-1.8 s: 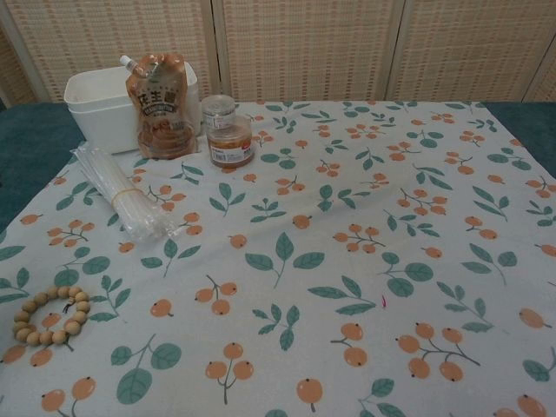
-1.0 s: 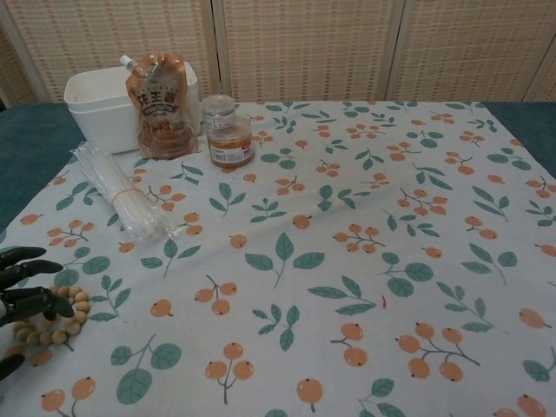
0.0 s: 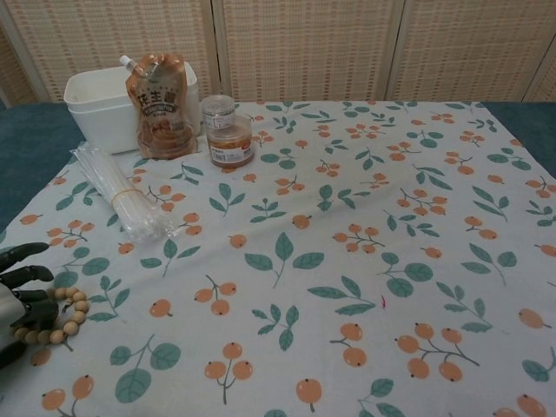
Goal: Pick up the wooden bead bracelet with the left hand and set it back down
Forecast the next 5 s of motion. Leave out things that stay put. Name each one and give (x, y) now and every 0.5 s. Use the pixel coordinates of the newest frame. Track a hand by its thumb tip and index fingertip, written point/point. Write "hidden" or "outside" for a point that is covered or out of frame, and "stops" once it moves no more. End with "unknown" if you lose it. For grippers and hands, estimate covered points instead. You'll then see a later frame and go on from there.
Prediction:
wooden bead bracelet: (50, 315) (38, 304) (43, 257) (72, 178) (78, 135) (62, 108) (61, 124) (50, 101) (39, 105) (41, 104) (42, 109)
black five-fingered robot hand: (25, 346)/(45, 327) (38, 312)/(49, 300) (54, 249)/(53, 241) (79, 166)/(68, 156) (87, 123)/(79, 121) (61, 98)/(64, 109) (41, 105)/(73, 105) (28, 81)/(52, 81) (23, 75)/(33, 87) (21, 68)/(33, 85) (25, 74)/(35, 90)

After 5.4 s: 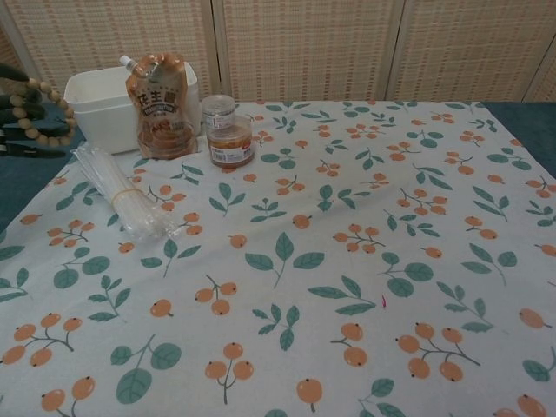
wooden bead bracelet: (43, 112) (48, 113) (58, 119) (67, 125) (65, 129) (61, 131) (64, 134) (68, 138) (72, 141) (65, 142) (67, 142)
black five-fingered robot hand: (28, 79)/(37, 95) (42, 93)/(45, 96) (45, 98)/(63, 99) (46, 107)/(82, 107) (48, 103)/(68, 108) (41, 96)/(56, 110) (44, 111)/(62, 114) (48, 122)/(73, 118) (54, 122)/(88, 122) (53, 112)/(63, 122) (44, 118)/(64, 123)

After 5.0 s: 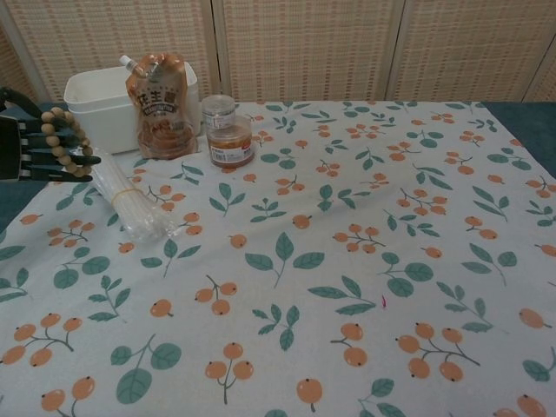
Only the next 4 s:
wooden bead bracelet: (67, 142) (69, 142) (70, 146) (67, 146) (61, 150) (53, 155) (66, 197) (69, 248) (67, 279)
black five-fingered robot hand: (44, 118)/(64, 123) (46, 94)/(67, 123) (54, 109)/(68, 127) (54, 120)/(67, 127) (52, 129)/(78, 132) (50, 139)/(98, 143) (61, 211)/(94, 215) (32, 263)/(69, 267) (23, 263)/(70, 237)

